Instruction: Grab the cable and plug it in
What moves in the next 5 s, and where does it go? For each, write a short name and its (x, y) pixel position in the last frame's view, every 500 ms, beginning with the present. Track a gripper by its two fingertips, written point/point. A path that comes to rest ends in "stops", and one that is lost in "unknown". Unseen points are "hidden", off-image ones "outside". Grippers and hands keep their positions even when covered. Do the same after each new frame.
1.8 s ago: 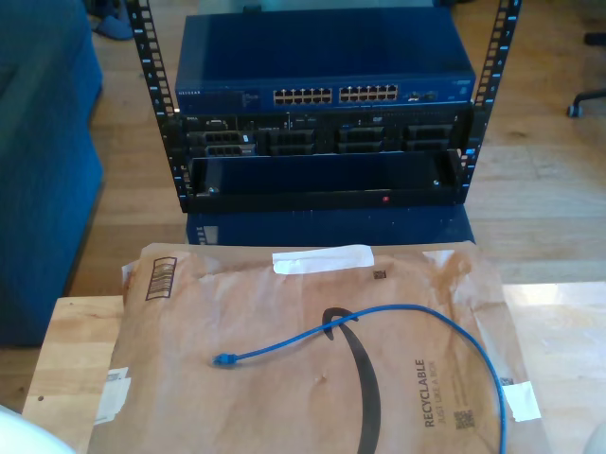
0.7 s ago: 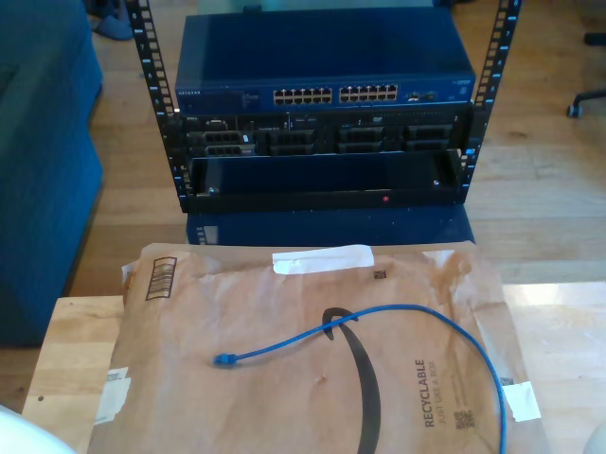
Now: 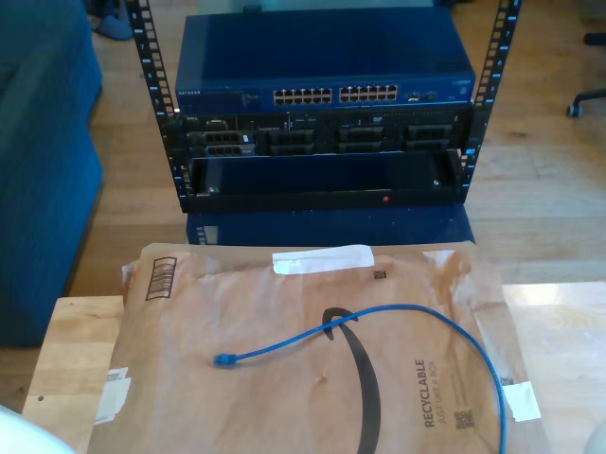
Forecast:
blue ethernet cable: (409, 306) (409, 306) (409, 306) (409, 306) (409, 306) (409, 306) (409, 306) (409, 306) (426, 305) (468, 325) (486, 343)
robot's left gripper: outside outside outside outside outside/(55, 401) (85, 429)/(98, 370) (97, 432)/(109, 375) (101, 432)/(114, 376) (114, 401)/(124, 346) (238, 296)/(244, 246) (293, 257)/(299, 206)
robot's right gripper: outside outside outside outside (499, 323)/(522, 386) (312, 308)/(328, 363) (270, 308)/(281, 361) (258, 330)/(269, 375) (254, 332)/(255, 337) (378, 307)/(378, 312) (402, 273)/(401, 278)

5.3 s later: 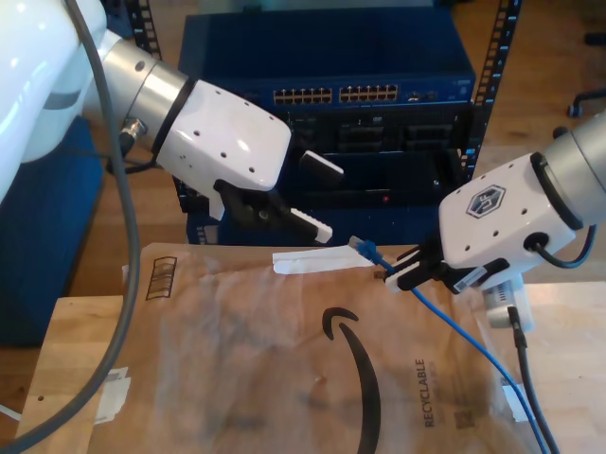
blue ethernet cable: (478, 348) (470, 335) (468, 334) (468, 335) (459, 324) (447, 311) (436, 297) (440, 289) (443, 282) stops
robot's left gripper: (324, 227)/(334, 176) (329, 246)/(338, 210) (331, 248)/(341, 218) (340, 242)/(345, 223) (343, 239)/(346, 231) (344, 237)/(345, 231) (288, 178)/(291, 177) (278, 166)/(283, 166) (272, 161)/(278, 161) (267, 163)/(273, 163) (262, 161)/(269, 161)
robot's right gripper: (398, 278)/(398, 283) (394, 262)/(394, 267) (390, 262)/(390, 267) (389, 263)/(390, 268) (389, 263)/(389, 268) (390, 191)/(396, 253) (353, 81)/(356, 170) (373, 100)/(376, 197) (313, 107)/(319, 206) (294, 128)/(301, 208) (295, 140)/(299, 195)

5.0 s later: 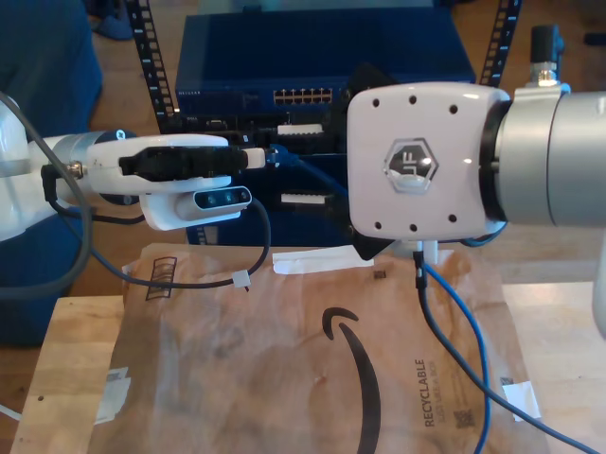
blue ethernet cable: (440, 280) (450, 275) (460, 270) (477, 264) (506, 257) (526, 260) (540, 260) (549, 260) stops
robot's left gripper: (262, 161)/(269, 161) (263, 163)/(270, 163) (263, 163)/(270, 163) (247, 161)/(275, 161) (178, 209)/(204, 201) outside/(15, 339) outside outside outside outside outside
robot's right gripper: (295, 140)/(299, 195) (294, 150)/(296, 184) (296, 151)/(297, 169) (294, 152)/(295, 164) (340, 117)/(339, 127) (399, 115)/(398, 124) (435, 108)/(435, 116) (426, 101)/(426, 108) (428, 104)/(429, 112) (431, 110)/(431, 118) (428, 113)/(428, 120)

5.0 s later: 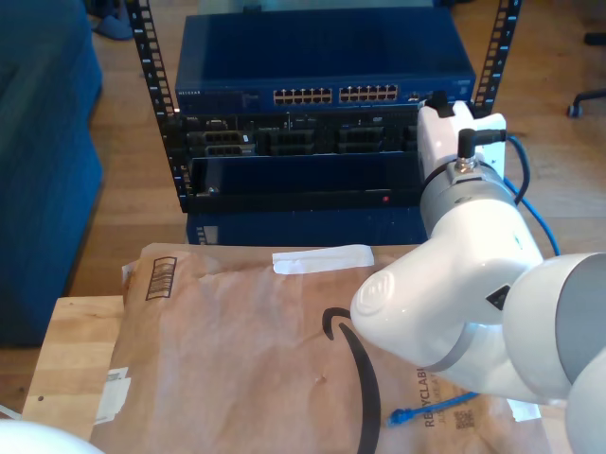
blue ethernet cable: (547, 260) (542, 265) (502, 251) (493, 255) (497, 262) (495, 263) (485, 258) (482, 250) (481, 241) (476, 232) (475, 231)
robot's right gripper: (428, 112)/(428, 119) (412, 133)/(413, 140) (339, 137)/(341, 144) (310, 142)/(313, 148) (316, 148)/(320, 155) (359, 140)/(360, 146) (404, 110)/(402, 116) (409, 116)/(407, 122) (404, 107)/(403, 113) (397, 99)/(395, 104) (391, 104)/(390, 109)

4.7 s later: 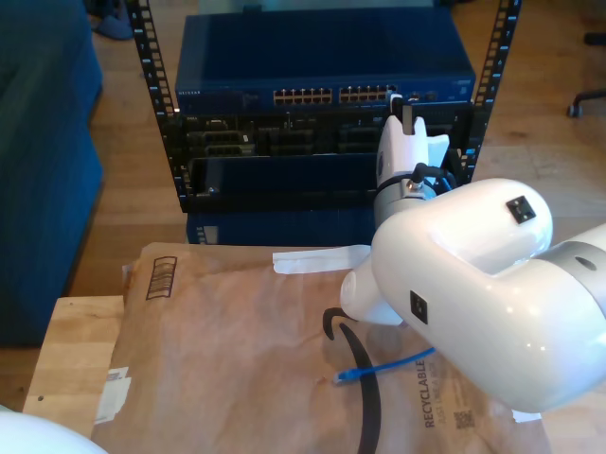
robot's right gripper: (392, 104)/(391, 109) (392, 103)/(391, 109) (399, 100)/(398, 105) (393, 100)/(392, 105) (392, 101)/(391, 106) (396, 99)/(395, 104) (395, 102)/(394, 107) (391, 98)/(390, 103) (386, 95)/(385, 100) (395, 106)/(392, 129) (419, 103)/(422, 148)

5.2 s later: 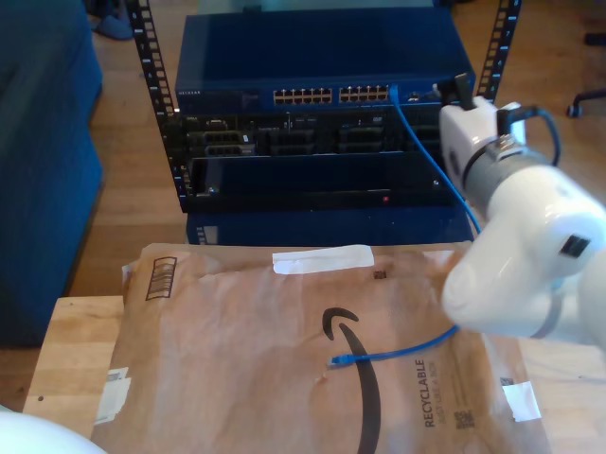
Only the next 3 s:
robot's right gripper: (439, 95)/(449, 152) (579, 156)/outside outside outside outside outside outside

